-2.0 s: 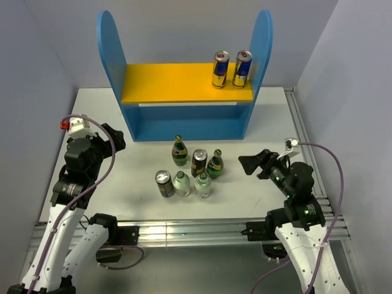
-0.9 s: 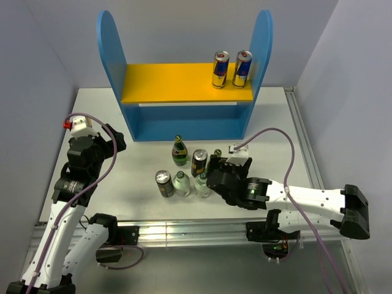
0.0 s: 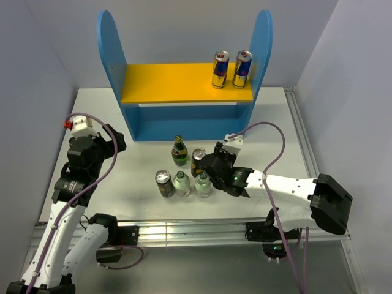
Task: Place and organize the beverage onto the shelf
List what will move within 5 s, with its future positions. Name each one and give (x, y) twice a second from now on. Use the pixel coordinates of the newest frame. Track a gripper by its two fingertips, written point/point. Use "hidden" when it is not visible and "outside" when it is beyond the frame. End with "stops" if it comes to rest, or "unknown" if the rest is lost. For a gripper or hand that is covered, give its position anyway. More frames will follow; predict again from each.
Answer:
robot's left gripper: (100, 142)/(122, 135) (100, 142)/(121, 135) (99, 143)/(120, 134) (99, 143)/(120, 134) (99, 143)/(120, 135) (99, 143)/(120, 134) (99, 143)/(120, 134) (122, 140)/(142, 138) (155, 143)/(176, 146) (166, 142)/(186, 143) (176, 135)/(182, 135)
robot's right gripper: (219, 148)/(226, 150) (217, 133)/(225, 134) (192, 81)/(202, 81) (168, 58)/(177, 58) (169, 55)/(178, 55) (167, 50)/(185, 51) (167, 60)/(190, 61) (199, 108)/(223, 111) (215, 148)/(236, 150) (224, 157)/(244, 160) (228, 163)/(248, 165)

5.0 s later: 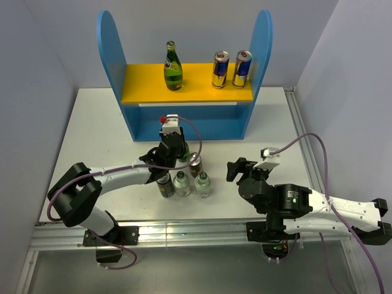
green glass bottle: (182, 149) (173, 144) (158, 110) (147, 73) stops
robot's left gripper: (176, 135)/(182, 135) (166, 131)/(174, 131) (145, 88)/(153, 87) (135, 50)/(144, 49) (140, 49)/(148, 48) (131, 52)/(157, 49) (116, 100)/(143, 94) (147, 184)/(169, 181) (152, 195)/(173, 193) (150, 182)/(170, 179) (153, 169)/(169, 167)
robot's right gripper: (228, 163)/(248, 165) (229, 163)/(248, 165) (228, 164)/(247, 166) (228, 166)/(247, 168) (230, 167)/(248, 169) (229, 168)/(247, 169) (229, 168)/(248, 170) (228, 169)/(248, 171) stops

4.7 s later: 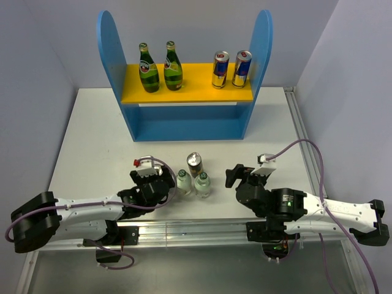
robot's left gripper: (149, 175)/(170, 171) (157, 165)/(170, 164) (152, 143)/(165, 141) (146, 128)/(158, 125) (146, 125)/(158, 124) (143, 123)/(155, 122) (140, 122)/(152, 120) (140, 121)/(152, 119) (139, 121)/(151, 118) (141, 119)/(154, 116) (139, 115)/(159, 110)
robot's right gripper: (227, 170)/(246, 172) (226, 170)/(246, 172) (226, 170)/(246, 171) (226, 170)/(245, 172) (224, 170)/(243, 172) (221, 171)/(241, 171) stops

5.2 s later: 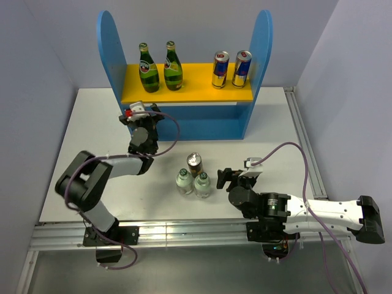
black and yellow can: (195, 165) (195, 165) (197, 163) (198, 159) (201, 157) (200, 158) (200, 158) (200, 158) hidden hidden hidden
clear bottle with green cap: (184, 182) (184, 182) (188, 180) (191, 177) (202, 173) (214, 170) (222, 168) stops
clear bottle with green cap: (203, 186) (203, 186) (204, 186) (205, 186) (208, 189) (214, 194) (209, 201) (208, 202) (207, 198) (206, 194) (197, 182)
robot's left gripper: (132, 108)/(153, 102) (124, 115)/(146, 110) (149, 168)/(169, 168) (157, 175)/(177, 175) (172, 175)/(192, 178) (183, 173)/(203, 177) (191, 167)/(211, 171) (192, 164)/(212, 167) (189, 155)/(208, 158) (189, 149)/(201, 151) (165, 131)/(178, 130)
robot's right gripper: (219, 170)/(238, 170) (219, 170)/(238, 170) (213, 174)/(232, 171) (214, 174)/(233, 172) (214, 175)/(233, 172) (215, 174)/(235, 172) (216, 174)/(235, 172) (216, 174)/(235, 172) (215, 175)/(235, 172) (214, 175)/(233, 172) (211, 176)/(230, 173)

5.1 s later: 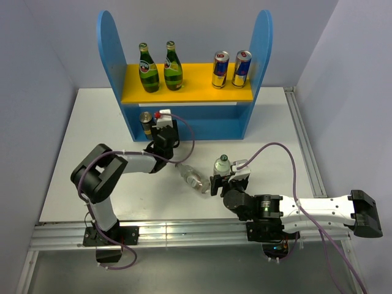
clear bottle with green cap: (194, 178) (194, 169) (199, 161) (202, 159) stops
robot's left gripper: (160, 128)/(172, 127) (153, 120)/(165, 118) (154, 121)/(168, 119) (157, 121)/(176, 119) (163, 123)/(182, 121) (157, 120)/(177, 116) (152, 119)/(171, 115) (150, 117)/(170, 113) (160, 122)/(182, 118) (183, 141)/(202, 131) (191, 162)/(206, 148)

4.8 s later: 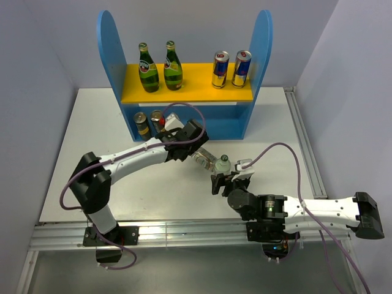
clear bottle with green cap: (203, 157) (203, 157) (204, 158) (205, 159) (203, 163) (201, 160) hidden hidden (205, 121) stops
robot's left gripper: (188, 152)/(204, 139) (194, 165)/(208, 151) (192, 165)/(206, 150) (194, 160)/(204, 149) (192, 160)/(203, 151) (184, 155)/(197, 148) (187, 137)/(201, 132) (193, 125)/(206, 122) (193, 117)/(207, 115) (192, 117)/(207, 115) (188, 118)/(207, 115)

